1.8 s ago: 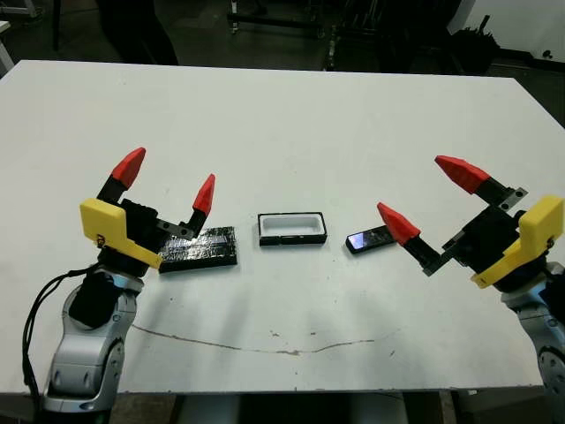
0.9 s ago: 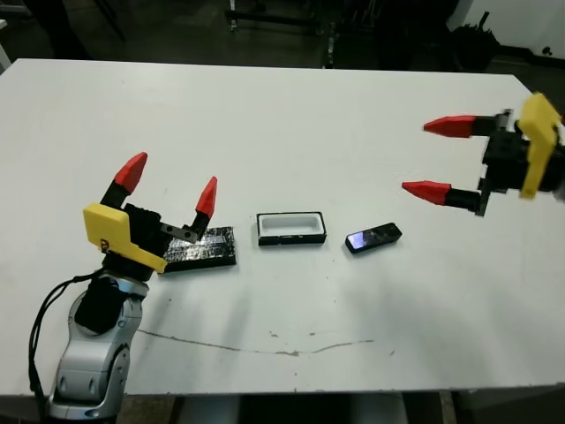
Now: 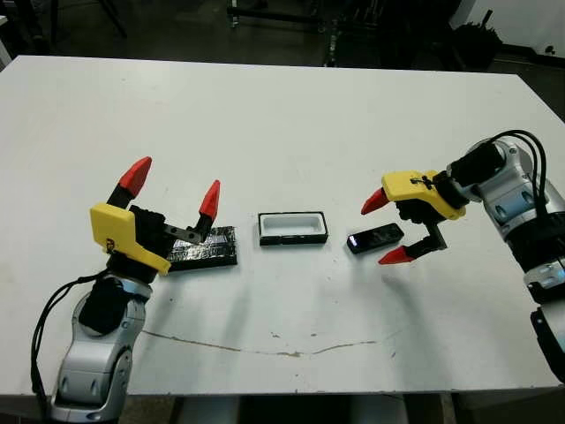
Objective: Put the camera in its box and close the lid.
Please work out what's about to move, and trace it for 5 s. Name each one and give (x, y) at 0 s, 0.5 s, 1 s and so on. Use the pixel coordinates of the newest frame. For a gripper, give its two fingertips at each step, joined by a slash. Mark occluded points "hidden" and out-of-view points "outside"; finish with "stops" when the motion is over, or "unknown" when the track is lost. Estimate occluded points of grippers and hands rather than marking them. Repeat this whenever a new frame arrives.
black camera: (374, 238) (374, 238) (374, 238) (373, 235) (372, 232) (358, 225) (323, 214) (289, 202) (289, 208) (291, 215) (293, 219)
right gripper: (361, 213)/(378, 262) (370, 219)/(382, 266) (369, 224)/(378, 265) (368, 222)/(374, 255) (367, 220)/(370, 245) (353, 214)/(353, 235) (319, 203)/(317, 223) (285, 191)/(282, 211) (285, 197)/(282, 218) (287, 205)/(285, 226) (289, 210)/(288, 229)

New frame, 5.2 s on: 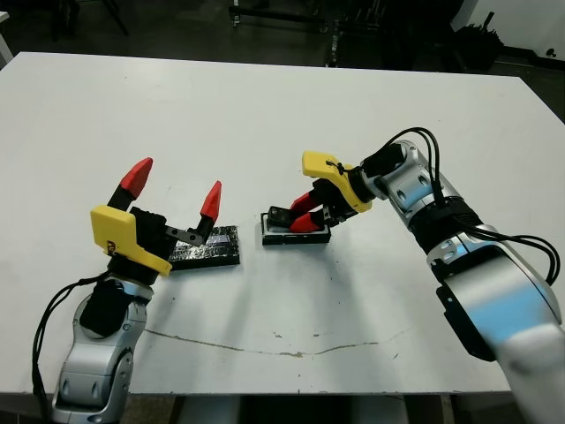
left gripper: (151, 158)/(220, 181) (152, 158)/(221, 181) (153, 158)/(221, 181) (154, 157)/(222, 180) (155, 157)/(222, 180) (156, 157)/(223, 181) (156, 159)/(223, 182) (157, 160)/(224, 183) (155, 160)/(222, 183) (160, 154)/(215, 191) (178, 149)/(203, 212)
right gripper: (290, 210)/(290, 229) (290, 212)/(291, 231) (330, 186)/(329, 217) (369, 160)/(367, 203) (373, 145)/(358, 189) (354, 151)/(329, 187) (336, 178)/(320, 200) (317, 204)/(311, 213) (331, 214)/(328, 217) (390, 206)/(385, 210) (462, 194)/(455, 198)

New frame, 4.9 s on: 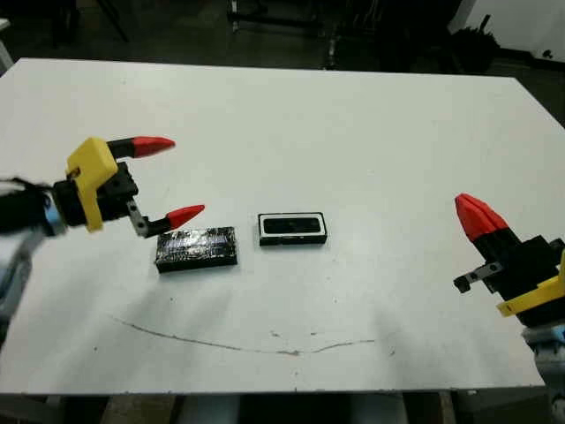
black box lid: (197, 249) (197, 249) (197, 249) (197, 249) (197, 249) (204, 235) (213, 217) (225, 205) (244, 212) (263, 219) (281, 224)
left gripper: (176, 143)/(205, 206) (185, 175)/(198, 234) (195, 207)/(191, 263) (193, 222)/(186, 275) (190, 228)/(190, 271) (193, 219)/(200, 256) (198, 206)/(211, 239) (206, 197)/(223, 227) (227, 202)/(241, 234) (248, 207)/(258, 241) (267, 210)/(275, 245)

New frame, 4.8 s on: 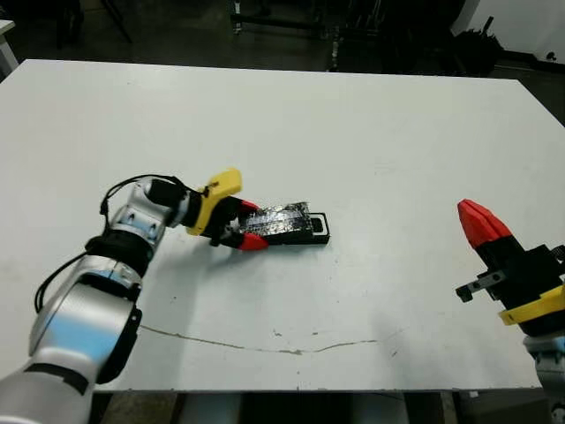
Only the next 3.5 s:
black box lid: (275, 223) (291, 225) (302, 226) (301, 228) (292, 229) stops
left gripper: (260, 209)/(268, 245) (277, 210)/(285, 246) (289, 211)/(297, 246) (298, 211)/(302, 249) (310, 206)/(312, 250) (269, 178)/(285, 213) (227, 150)/(258, 177) (194, 128)/(237, 148)

